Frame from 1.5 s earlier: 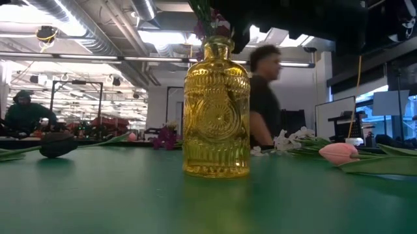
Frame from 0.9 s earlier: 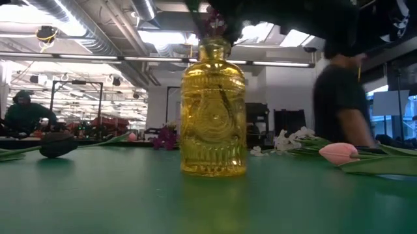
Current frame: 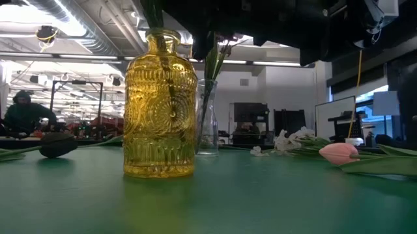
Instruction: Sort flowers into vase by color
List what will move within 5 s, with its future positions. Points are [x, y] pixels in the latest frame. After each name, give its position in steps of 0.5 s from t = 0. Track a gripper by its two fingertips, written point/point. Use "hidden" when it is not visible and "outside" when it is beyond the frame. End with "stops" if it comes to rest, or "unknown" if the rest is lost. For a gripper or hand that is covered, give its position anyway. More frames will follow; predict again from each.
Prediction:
white flower bunch: [306, 144] [306, 144] [306, 144] [306, 144] [306, 144] [305, 144] [305, 141] [304, 106] hidden hidden hidden
robot's left gripper: outside outside outside [104, 10]/[105, 4] [102, 30]/[105, 26] [104, 32]/[107, 29] [105, 38]/[108, 35] [104, 39]/[107, 36] [102, 35]/[105, 31] outside outside
robot's right gripper: outside outside [283, 81]/[281, 90] [351, 114]/[349, 114] [353, 137]/[354, 138] [346, 157]/[349, 158] [350, 160]/[351, 160] [337, 119]/[337, 119] [350, 12]/[349, 12] outside outside

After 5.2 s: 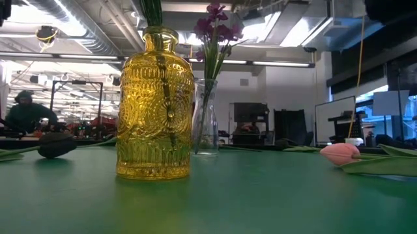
white flower bunch: hidden hidden hidden hidden [154, 8] [156, 4] [156, 3] [156, 3] [158, 8] [160, 20] [162, 32]
robot's right gripper: outside outside outside outside outside outside outside outside outside outside [152, 4]/[152, 6]

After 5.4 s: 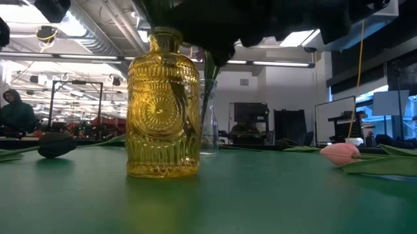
yellow glass vase: [164, 108] [175, 113] stops
green-stemmed flower bunch: [167, 53] [178, 58] stops
white flower bunch: [164, 42] [178, 51] stops
dark tulip: [306, 147] [306, 147] [306, 147] [306, 147] [306, 147] [306, 147] [306, 147] [306, 147] [306, 147] [302, 141] [281, 97]
robot's right gripper: [167, 26]/[165, 41] [212, 9]/[204, 32] [245, 45]/[236, 60] [316, 91]/[319, 88] [316, 125]/[322, 122] [321, 143]/[330, 141] [319, 148]/[329, 147] [321, 147]/[332, 146] [321, 152]/[331, 152] [327, 156]/[327, 156] [287, 101]/[287, 101]

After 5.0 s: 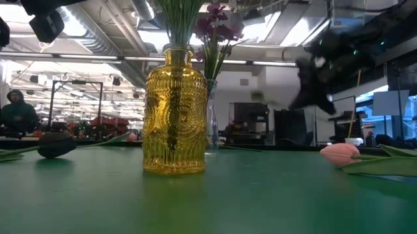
dark tulip: [281, 102] [269, 20] [242, 14] [228, 22] [212, 29] [207, 48] [205, 63] [205, 73] [206, 81] stops
robot's right gripper: [289, 106]/[289, 106] [264, 8]/[264, 9] outside [231, 9]/[231, 9] [213, 18]/[213, 18] [205, 55]/[205, 56] [207, 51]/[205, 62] [253, 51]/[247, 66] [342, 78]/[330, 99] outside/[409, 144] outside

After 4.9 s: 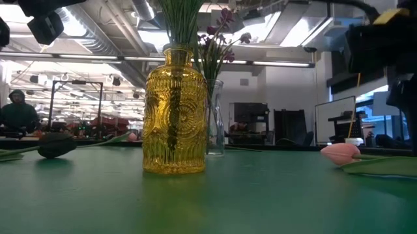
pink tulip: [378, 159] [379, 159] [358, 120] hidden hidden [181, 16] [181, 41] [181, 52] stops
robot's left gripper: outside outside outside outside outside outside outside outside outside outside [98, 21]/[99, 13]
robot's right gripper: outside outside [412, 127]/[409, 128] outside outside outside outside outside outside outside outside

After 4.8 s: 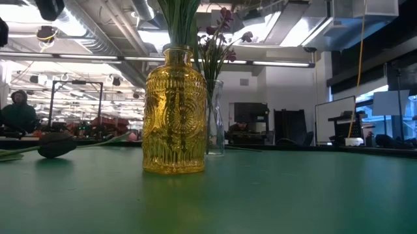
pink tulip: [112, 140] [112, 140] [112, 140] [112, 140] [112, 140] [112, 140] [113, 140] [116, 132] [134, 16] hidden hidden
robot's left gripper: outside [87, 68]/[91, 64] [86, 89]/[91, 87] [88, 111]/[97, 112] [96, 127]/[107, 128] [105, 135]/[116, 138] [102, 144]/[112, 146] [113, 135]/[113, 135] [142, 26]/[142, 26] outside outside
robot's right gripper: outside [307, 23]/[304, 22] [303, 63]/[304, 64] [278, 62]/[283, 70] [264, 76]/[270, 84] [256, 80]/[260, 88] [254, 80]/[257, 89] [254, 77]/[256, 88] [254, 77]/[256, 87] [254, 77]/[256, 87] [253, 84]/[255, 94]

